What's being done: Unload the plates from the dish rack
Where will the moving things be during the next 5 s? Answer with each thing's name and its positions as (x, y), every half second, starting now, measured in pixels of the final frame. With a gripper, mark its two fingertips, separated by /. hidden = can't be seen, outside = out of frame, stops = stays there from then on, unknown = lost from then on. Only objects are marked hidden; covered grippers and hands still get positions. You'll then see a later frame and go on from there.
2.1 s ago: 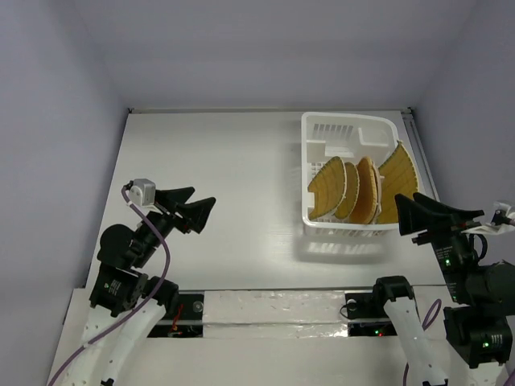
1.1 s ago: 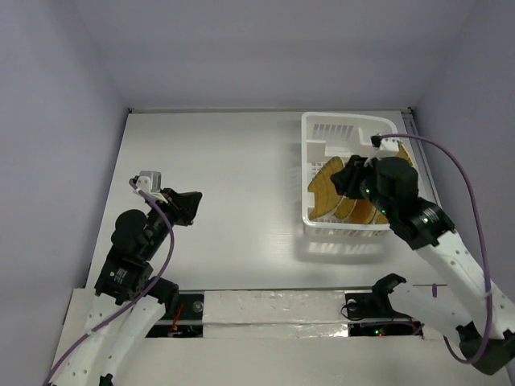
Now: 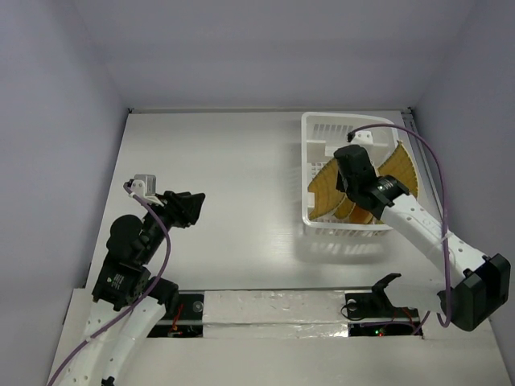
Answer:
shield-shaped green-rimmed bamboo plate: (327, 188) (330, 186) (308, 163) (266, 153) (241, 171) (216, 189) stops
round bamboo plate: (346, 191) (346, 191) (346, 191) (346, 191) (346, 191) (346, 191) (346, 191) (346, 191) (346, 190) (345, 188) (344, 170)
right gripper: (344, 184)/(338, 186) (342, 177)/(338, 178) (326, 152)/(323, 155) (293, 143)/(291, 148) (267, 162)/(266, 169) (241, 181)/(240, 190) (268, 160)/(269, 175) (344, 186)/(335, 194) (355, 188)/(344, 191) (352, 184)/(347, 184) (352, 165)/(348, 167)

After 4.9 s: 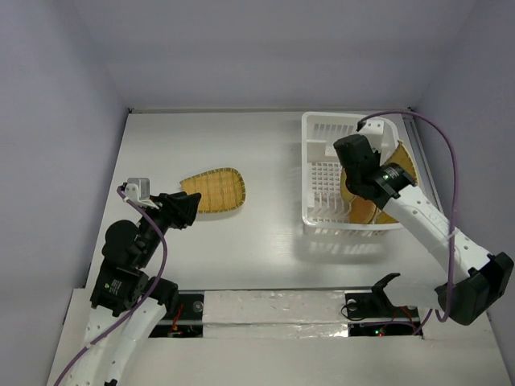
round bamboo plate: (352, 174) (293, 143) (212, 172) (215, 185) (218, 194) stops
right gripper: (358, 169)/(354, 170) (311, 142)/(311, 146) (229, 169)/(231, 172) (229, 183)/(230, 187) (227, 186)/(241, 196) (249, 187)/(259, 196) (332, 167)/(322, 193) (374, 175)/(360, 198) (369, 189)/(351, 198) (369, 187)/(360, 191) (369, 184)/(364, 186)

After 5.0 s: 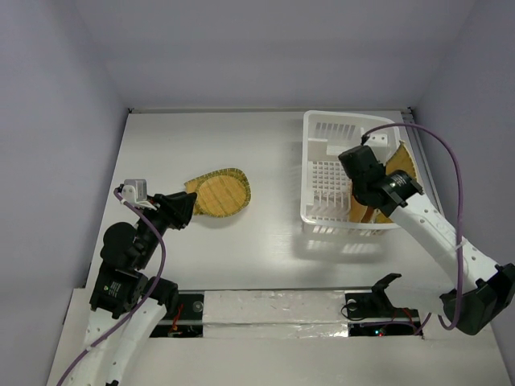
orange rounded-square woven plate: (360, 189) (367, 170) (348, 152) (257, 158) (227, 179) (214, 189) stops
right gripper: (369, 184)/(364, 186) (375, 170)/(370, 174) (363, 161)/(361, 165) (278, 153)/(280, 156) (246, 173)/(248, 176) (231, 182)/(236, 187) (234, 182)/(248, 194) (271, 176)/(270, 190) (375, 143)/(352, 172) (378, 174)/(352, 182) (376, 180)/(362, 184)

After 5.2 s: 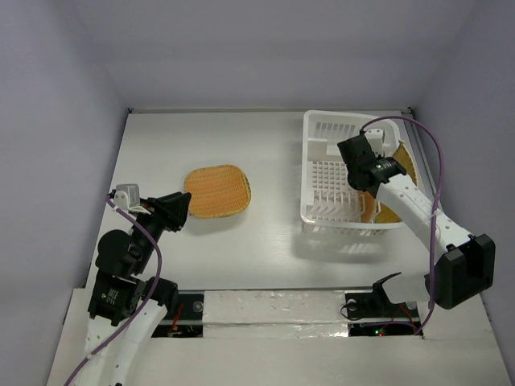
orange fan-shaped woven plate: (369, 190) (369, 186) (362, 164) (303, 143) (226, 173) (212, 183) (212, 188) stops
right gripper: (375, 181)/(366, 184) (374, 177)/(370, 178) (371, 159)/(367, 161) (325, 157)/(324, 161) (249, 168)/(251, 171) (233, 179)/(235, 182) (229, 182)/(236, 186) (235, 184)/(253, 190) (253, 183)/(272, 191) (332, 162)/(330, 177) (393, 163)/(376, 174)

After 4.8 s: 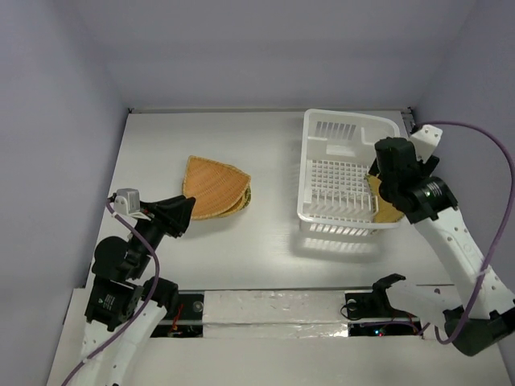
yellow rectangular bamboo plate: (392, 185) (392, 185) (389, 184) (397, 172) (404, 156) (365, 144) (292, 146) (227, 154) (204, 169) (213, 182) (217, 186)
left gripper: (193, 197)/(196, 199) (195, 200)/(197, 202) (195, 200)/(197, 202) (195, 200)/(197, 202) (195, 200)/(197, 202) (195, 199)/(197, 201) (191, 198)/(194, 199) (182, 197)/(185, 198) stops
right gripper: (385, 158)/(369, 172) (406, 171)/(386, 176) (404, 171)/(399, 172) (410, 157)/(405, 158) (418, 144)/(415, 146) (388, 137)/(387, 141) (315, 128)/(317, 131) (252, 134)/(254, 136) (229, 149)/(231, 151) (237, 163)/(239, 166) (239, 170)/(252, 179)

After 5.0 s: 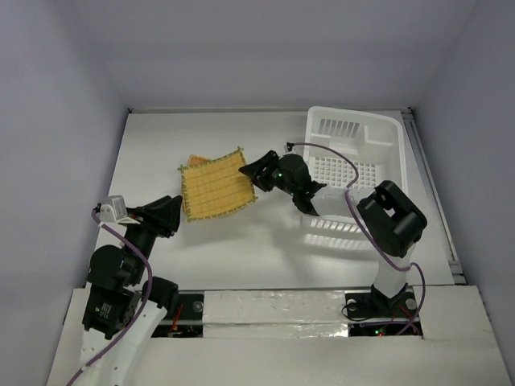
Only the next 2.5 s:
yellow rectangular bamboo plate: (217, 186) (225, 185) (229, 184) stops
left gripper: (179, 195)/(182, 197) (179, 195)/(182, 197) (179, 195)/(182, 197) (179, 195)/(182, 197) (169, 196)/(185, 196) (167, 194)/(191, 193)
right gripper: (239, 170)/(252, 179) (236, 168)/(257, 180) (240, 171)/(257, 178) (244, 170)/(258, 174) (272, 157)/(276, 168) (350, 160)/(353, 187)

